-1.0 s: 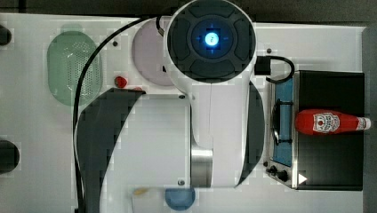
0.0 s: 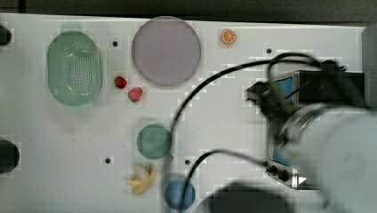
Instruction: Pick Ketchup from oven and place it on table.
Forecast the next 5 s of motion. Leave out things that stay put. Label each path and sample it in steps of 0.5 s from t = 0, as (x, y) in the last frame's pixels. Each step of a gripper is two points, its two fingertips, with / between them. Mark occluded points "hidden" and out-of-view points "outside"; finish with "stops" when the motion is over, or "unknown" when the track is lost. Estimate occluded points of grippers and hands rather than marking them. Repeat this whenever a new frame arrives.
red ketchup bottle: hidden hidden hidden (330, 122) (331, 118) (338, 119) hidden hidden hidden hidden (207, 112)
robot gripper: (300, 147)/(300, 112) (309, 144)/(309, 110) (318, 141)/(318, 109) (327, 137)/(327, 107) (329, 129)/(329, 108) (337, 130)/(337, 109) (311, 119)/(316, 107) (258, 99)/(273, 103) (199, 89)/(215, 102) (197, 98)/(210, 109) (201, 108)/(213, 119)

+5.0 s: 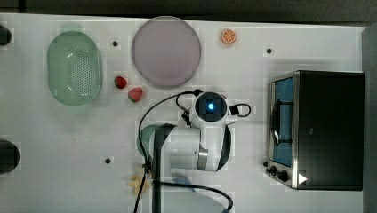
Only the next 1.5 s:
robot gripper: (201, 108)/(213, 118) (199, 107)/(216, 122) (204, 100)/(224, 118) (228, 99)/(258, 122)

